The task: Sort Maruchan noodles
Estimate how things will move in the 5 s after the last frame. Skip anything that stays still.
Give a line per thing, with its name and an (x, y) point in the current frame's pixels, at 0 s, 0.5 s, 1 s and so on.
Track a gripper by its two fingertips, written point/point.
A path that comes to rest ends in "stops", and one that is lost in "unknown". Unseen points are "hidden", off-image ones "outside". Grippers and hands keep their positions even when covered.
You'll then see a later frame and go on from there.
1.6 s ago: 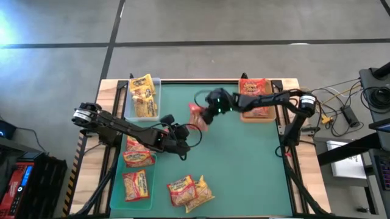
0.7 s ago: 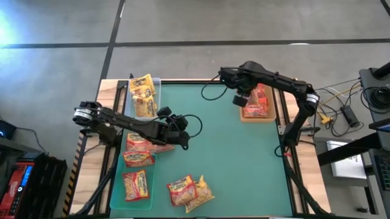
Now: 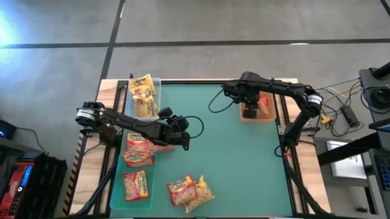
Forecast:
red noodle packet: (160, 143) (160, 143) (160, 143) (160, 142) (166, 142) (185, 145) (206, 147) (205, 147) stops
robot's left gripper: (182, 116)/(184, 118) (182, 116)/(184, 118) (169, 121)/(171, 124) (141, 131)/(142, 133) (149, 140)/(150, 143) (178, 145)/(179, 148) (197, 148)/(198, 151) (206, 152)/(207, 155) (199, 154)/(200, 157) stops
robot's right gripper: (254, 105)/(254, 102) (258, 97)/(259, 92) (228, 106)/(230, 103) (218, 133)/(219, 130) (218, 142)/(218, 139) (217, 143)/(217, 140) (223, 144)/(224, 141) (216, 136)/(217, 134) (218, 130)/(219, 128) (218, 124)/(219, 121) (214, 133)/(216, 128)

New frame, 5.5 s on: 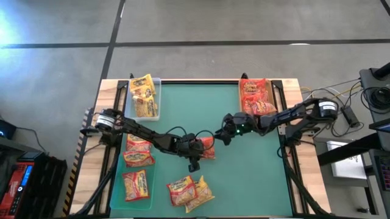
red noodle packet: (202, 147) (202, 148) (203, 148) (204, 149) (202, 148) (200, 134) (204, 108) (221, 90) (246, 87) (251, 101) (251, 105)
robot's left gripper: (199, 157)/(200, 160) (200, 156)/(200, 158) (200, 154)/(201, 157) (202, 154)/(203, 157) (194, 149)/(195, 152) (183, 139)/(184, 141) (182, 138)/(184, 140) (177, 137)/(179, 140) stops
robot's right gripper: (213, 136)/(215, 132) (206, 142)/(207, 138) (204, 148)/(205, 144) (205, 148)/(205, 147) (205, 147)/(205, 146) (204, 132)/(204, 132) (208, 106)/(208, 106) (222, 88)/(222, 87) (247, 89)/(248, 88) (252, 107)/(253, 106) (249, 103)/(252, 100)

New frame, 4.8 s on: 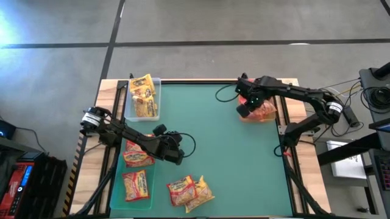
red and yellow noodle packet: (138, 144) (138, 144) (138, 144) (138, 144) (143, 143) (164, 134) (176, 132) (184, 132) (190, 133) stops
robot's left gripper: (176, 135)/(178, 137) (175, 134)/(177, 136) (147, 126)/(149, 129) (136, 139)/(138, 141) (147, 147)/(149, 149) (172, 134)/(173, 137) (165, 128)/(166, 130) (174, 131)/(175, 133) (184, 130)/(185, 132) (185, 136)/(186, 138) (180, 130)/(182, 133)
robot's right gripper: (249, 108)/(251, 107) (245, 96)/(249, 93) (221, 107)/(224, 103) (223, 127)/(225, 122) (225, 130)/(227, 125) (223, 129)/(225, 125) (220, 131)/(222, 126) (214, 137)/(216, 133) (212, 143)/(214, 140) (205, 150)/(207, 147) (204, 143)/(206, 141)

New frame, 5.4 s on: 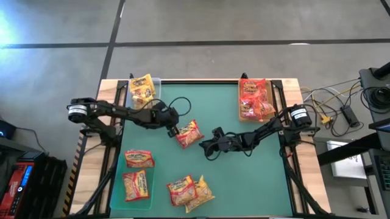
red and yellow noodle packet: (190, 134) (191, 135) (195, 141) (196, 144) stops
robot's left gripper: (173, 117)/(175, 120) (179, 126)/(181, 130) (188, 136)/(189, 139) (186, 141)/(187, 144) (189, 140)/(190, 143) (188, 134)/(190, 136) (187, 137)/(188, 139) (186, 138)/(189, 141) (187, 139)/(189, 142) (186, 143)/(190, 145) (187, 146)/(192, 147)
robot's right gripper: (200, 144)/(202, 142) (199, 144)/(201, 142) (202, 147)/(204, 144) (208, 146)/(210, 143) (207, 146)/(210, 143) (208, 145)/(211, 142) (207, 144)/(209, 142) stops

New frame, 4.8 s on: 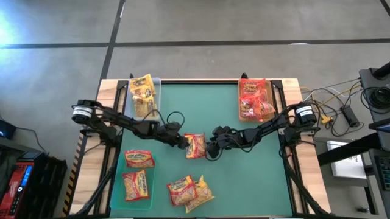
red and yellow noodle packet: (195, 145) (197, 148) (199, 148) (199, 149) (201, 148) (202, 146) (202, 145) (201, 145) (195, 151) (173, 162) (146, 167)
robot's left gripper: (185, 143)/(190, 145) (189, 146)/(194, 148) (190, 146)/(195, 148) (190, 148)/(194, 151) (194, 147)/(197, 150) (198, 146)/(202, 149) (198, 143)/(203, 145) (200, 144)/(202, 145) (199, 146)/(200, 148) (176, 156)/(175, 159) (141, 164)/(142, 168)
robot's right gripper: (206, 142)/(209, 139) (207, 145)/(209, 142) (204, 150)/(205, 147) (204, 152)/(206, 149) (208, 152)/(210, 149) (208, 152)/(210, 148) (206, 150)/(208, 146) (210, 147)/(211, 143) (217, 141)/(219, 138) stops

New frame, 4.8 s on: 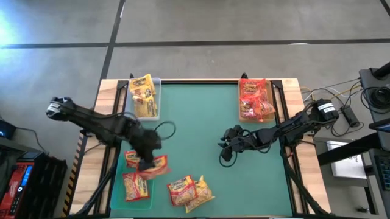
red and yellow noodle packet: (153, 167) (137, 167) (134, 170) (135, 168) stops
red and yellow noodle packet: (182, 190) (182, 190) (182, 190) (182, 190) (182, 191) (183, 191) (186, 188) (191, 183) (196, 170) (201, 152) (205, 145)
yellow noodle packet: (197, 194) (197, 194) (197, 194) (197, 194) (197, 194) (197, 194) (200, 193) (203, 191) (210, 189) (213, 188) (213, 188)
robot's left gripper: (155, 162)/(156, 166) (137, 162)/(138, 166) (133, 164)/(135, 168) (138, 156)/(139, 162) (169, 146)/(171, 152) (173, 179)/(173, 184) (171, 202)/(171, 208) (183, 194)/(183, 199) (195, 173)/(195, 178) (203, 144)/(204, 149) (208, 136)/(210, 141)
robot's right gripper: (218, 144)/(220, 140) (218, 144)/(220, 140) (218, 144)/(220, 140) (217, 144)/(219, 140) (214, 161)/(215, 157) (209, 177)/(210, 172) (208, 178)/(209, 174) (205, 182)/(206, 177) (204, 168)/(206, 163) (205, 146)/(207, 141) (210, 148)/(212, 144)

